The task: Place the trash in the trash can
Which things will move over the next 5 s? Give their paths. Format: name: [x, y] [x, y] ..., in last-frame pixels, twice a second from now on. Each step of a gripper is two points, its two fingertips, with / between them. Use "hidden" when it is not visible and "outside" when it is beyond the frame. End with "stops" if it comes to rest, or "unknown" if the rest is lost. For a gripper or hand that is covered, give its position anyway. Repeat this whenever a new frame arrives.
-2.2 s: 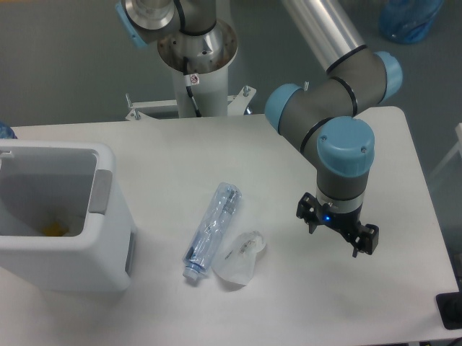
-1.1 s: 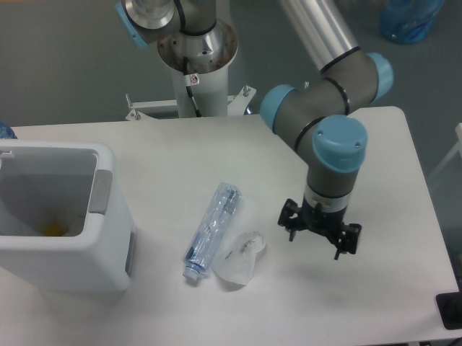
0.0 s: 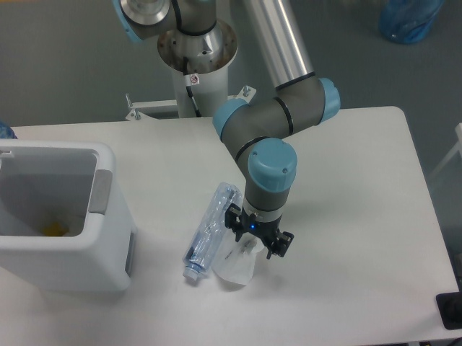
crumpled white wrapper: [240, 259] [250, 272] [240, 274] [180, 249] [107, 217] [35, 192] [34, 201] [61, 219] [67, 223] stops
gripper: [268, 256]/[243, 242] [257, 249]/[257, 249] [247, 247]/[247, 247] [204, 237]/[204, 237] [145, 193]/[145, 193] [30, 153]/[30, 153] [37, 178]/outside [61, 182]/[5, 142] [163, 243]/[107, 214] [222, 290]/[170, 271] [234, 291]/[189, 274]

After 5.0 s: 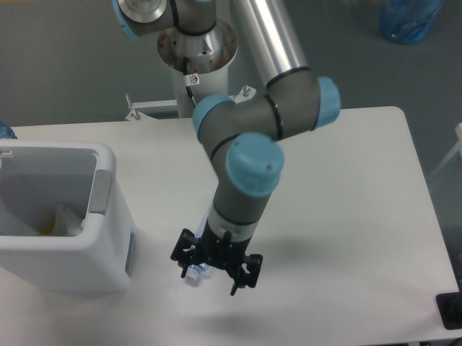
clear plastic bottle: [212, 231] [212, 231] [212, 231] [212, 231] [212, 231] [212, 231] [214, 230] [218, 230] [220, 239] [212, 241] [157, 217]
gripper: [234, 291]/[189, 274] [219, 286]/[179, 270] [209, 286]/[173, 269] [211, 283]/[176, 266] [208, 287]/[179, 273] [206, 285]/[182, 274] [198, 279]/[188, 274] [203, 280]/[194, 276] [217, 283]/[207, 280] [219, 279]/[206, 275] [170, 252]/[154, 246]

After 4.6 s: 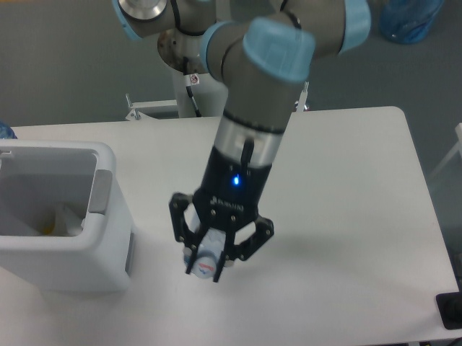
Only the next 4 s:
clear plastic bottle: [210, 241] [141, 210] [88, 195] [54, 199] [38, 209] [41, 212] [40, 203] stops
gripper: [210, 275]/[196, 271] [158, 246]/[141, 239] [23, 217]/[5, 205] outside outside [19, 214]/outside [146, 211]/[94, 170] [280, 244]/[220, 226] [323, 255]/[272, 239]

